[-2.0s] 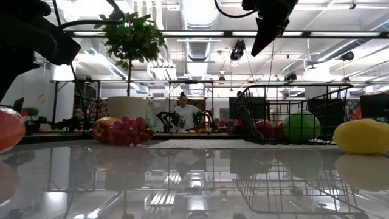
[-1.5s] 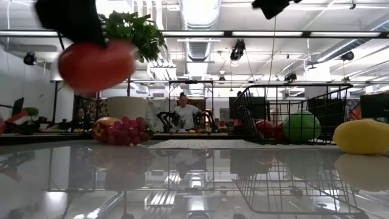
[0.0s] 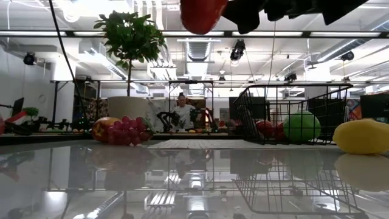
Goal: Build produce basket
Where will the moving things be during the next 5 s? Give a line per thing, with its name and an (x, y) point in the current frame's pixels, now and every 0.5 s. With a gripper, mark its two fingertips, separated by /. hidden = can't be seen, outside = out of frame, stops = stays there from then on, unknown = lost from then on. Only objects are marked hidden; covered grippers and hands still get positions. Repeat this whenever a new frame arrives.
red mango: (203, 5) (207, 4) (212, 2) (216, 1) (233, 32) (253, 62) (273, 92) (271, 111) (270, 124) (269, 130) (269, 130)
robot's left gripper: outside outside outside outside outside outside outside (156, 7)/(158, 12) (156, 7)/(158, 12) (156, 7)/(158, 11) (157, 4)/(159, 8)
robot's right gripper: outside/(215, 8) outside/(212, 10) outside/(213, 6) outside/(215, 9) (236, 29)/(232, 41) (252, 50)/(258, 56) (269, 89)/(280, 93) (268, 112)/(281, 115) (259, 110)/(276, 115) (247, 81)/(261, 88) (258, 28)/(271, 43)

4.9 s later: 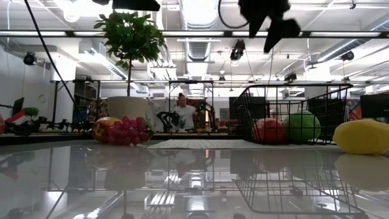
yellow potato: (363, 137) (363, 137) (363, 137) (363, 137) (363, 137) (334, 114) (297, 84) (260, 55) (263, 62) (271, 75) (268, 91)
robot's right gripper: (253, 39)/(266, 52) (287, 20)/(302, 38) (352, 86)/(366, 89) (361, 121)/(377, 121) (367, 136)/(383, 133) (361, 136)/(371, 135) (335, 105)/(343, 110) (250, 43)/(256, 52) (260, 63)/(265, 64) (279, 74)/(273, 74) (270, 88)/(264, 89)

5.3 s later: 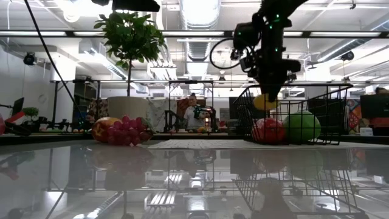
yellow potato: (266, 102) (265, 116) (264, 123) stops
robot's left gripper: (156, 5)/(159, 8) (156, 5)/(159, 8) (156, 5)/(159, 8) (156, 5)/(159, 8) (157, 5)/(159, 9) (157, 5)/(159, 8) (158, 33)/(164, 31) (138, 84)/(140, 85) (134, 108)/(131, 117) (136, 120)/(133, 131) (137, 125)/(136, 132)
robot's right gripper: (271, 101)/(266, 101) (269, 117)/(264, 115) (270, 123)/(265, 121) (270, 120)/(263, 117) (263, 91)/(259, 90) (257, 36)/(254, 43) (265, 25)/(259, 30) (277, 38)/(272, 41) (282, 47)/(277, 50) (281, 51)/(277, 53) (280, 51)/(277, 53)

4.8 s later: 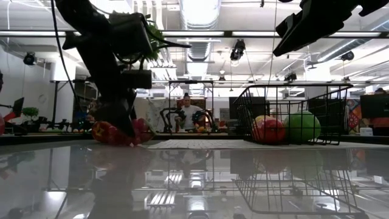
bunch of red grapes: (128, 132) (133, 132) (136, 130) (151, 116) (171, 84) (187, 60) (186, 61) (183, 61) (183, 62) (185, 63) (195, 55)
robot's left gripper: (136, 125)/(134, 135) (140, 125)/(140, 129) (144, 121)/(144, 124) (151, 99)/(152, 100) (175, 56)/(175, 56) (182, 37)/(183, 37) (182, 37)/(183, 37) (183, 36)/(183, 36) (182, 38)/(182, 38) (180, 41)/(182, 39) (175, 22)/(177, 20)
robot's right gripper: (280, 51)/(277, 53) (280, 51)/(277, 53) (280, 52)/(277, 54) (277, 58)/(273, 60) (257, 22)/(251, 31) (228, 23)/(231, 36) (202, 30)/(208, 40) (189, 38)/(193, 45) (190, 40)/(191, 41) (191, 40)/(191, 41) (196, 30)/(196, 30)

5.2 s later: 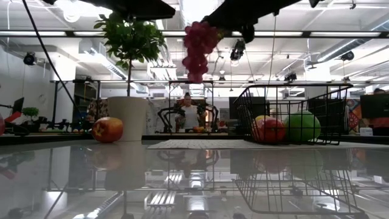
bunch of red grapes: (199, 49) (251, 62) (268, 89) (273, 105) (275, 109) (277, 114) (279, 120) (281, 125) stops
robot's left gripper: (172, 14)/(174, 12) (172, 12)/(173, 11) (171, 16)/(172, 15) (170, 19)/(171, 18) (170, 19)/(171, 18) (170, 19)/(171, 18) (169, 24)/(170, 22) (163, 43)/(166, 39) (132, 80)/(141, 77) (109, 99)/(120, 98) (107, 107)/(117, 108)
robot's right gripper: (204, 25)/(204, 26) (250, 44)/(250, 44) (268, 69)/(268, 69) (271, 89)/(272, 89) (276, 93)/(276, 93) (277, 94)/(283, 91) (272, 82)/(281, 78) (265, 54)/(271, 54) (267, 35)/(269, 37) (271, 38)/(272, 39) (272, 44)/(274, 45)

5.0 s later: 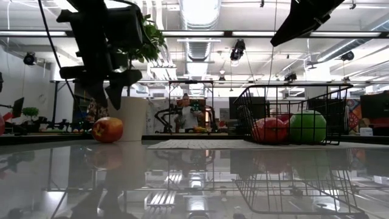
red-orange pomegranate: (108, 130) (108, 130) (108, 130) (109, 130) (130, 108) (155, 81) (194, 31) (213, 9) (224, 2) (235, 0) (239, 0)
robot's left gripper: (107, 107)/(117, 108) (97, 112)/(120, 116) (98, 120)/(120, 126) (99, 123)/(118, 130) (103, 120)/(120, 125) (147, 78)/(157, 77) (186, 32)/(192, 27) (203, 10)/(210, 3) outside outside outside
robot's right gripper: (272, 44)/(274, 45) (272, 44)/(273, 45) (273, 44)/(273, 45) (273, 45)/(274, 45) (273, 47)/(274, 48) (261, 39)/(264, 44) (246, 5)/(245, 19) outside outside outside outside

